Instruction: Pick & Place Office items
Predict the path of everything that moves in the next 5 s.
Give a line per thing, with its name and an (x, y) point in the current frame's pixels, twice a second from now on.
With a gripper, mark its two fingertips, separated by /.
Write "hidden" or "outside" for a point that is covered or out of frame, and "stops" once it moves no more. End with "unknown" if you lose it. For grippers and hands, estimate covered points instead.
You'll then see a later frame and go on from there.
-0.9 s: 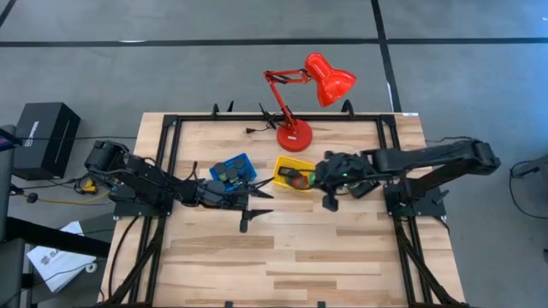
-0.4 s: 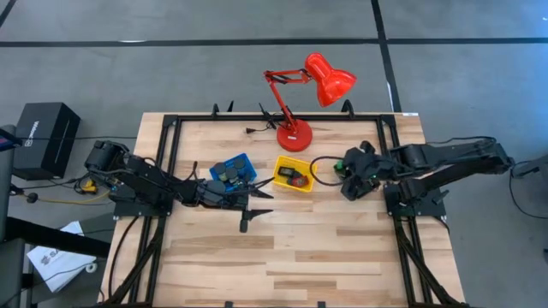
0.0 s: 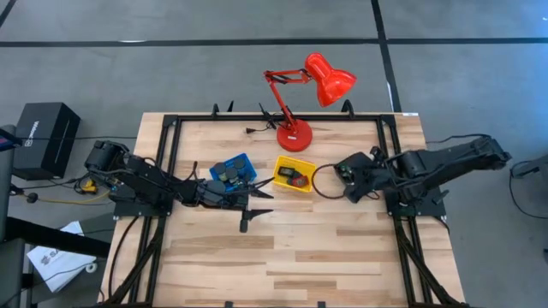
robot's right gripper: (346, 171)/(347, 170) (355, 182)/(355, 182) (358, 177)/(358, 177) (354, 178)/(355, 178) (356, 177)/(357, 177) (355, 179)/(359, 177) (354, 177)/(358, 174) (357, 176)/(361, 174) (360, 189)/(363, 187) (354, 176)/(357, 174) (354, 182)/(357, 180)

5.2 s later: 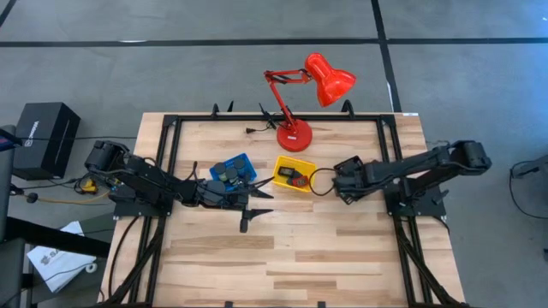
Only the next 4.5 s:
robot's left gripper: (273, 198)/(273, 209) (273, 198)/(273, 209) (273, 197)/(272, 209) (239, 173)/(241, 184) (222, 173)/(223, 184) (220, 171)/(221, 181) (220, 170)/(221, 181) (221, 175)/(222, 185) stops
robot's right gripper: (355, 182)/(358, 180) (351, 175)/(353, 172) (341, 185)/(341, 181) (341, 188)/(341, 184) (349, 190)/(348, 185) (351, 190)/(351, 185) (349, 191)/(348, 187) (347, 196)/(346, 192) stops

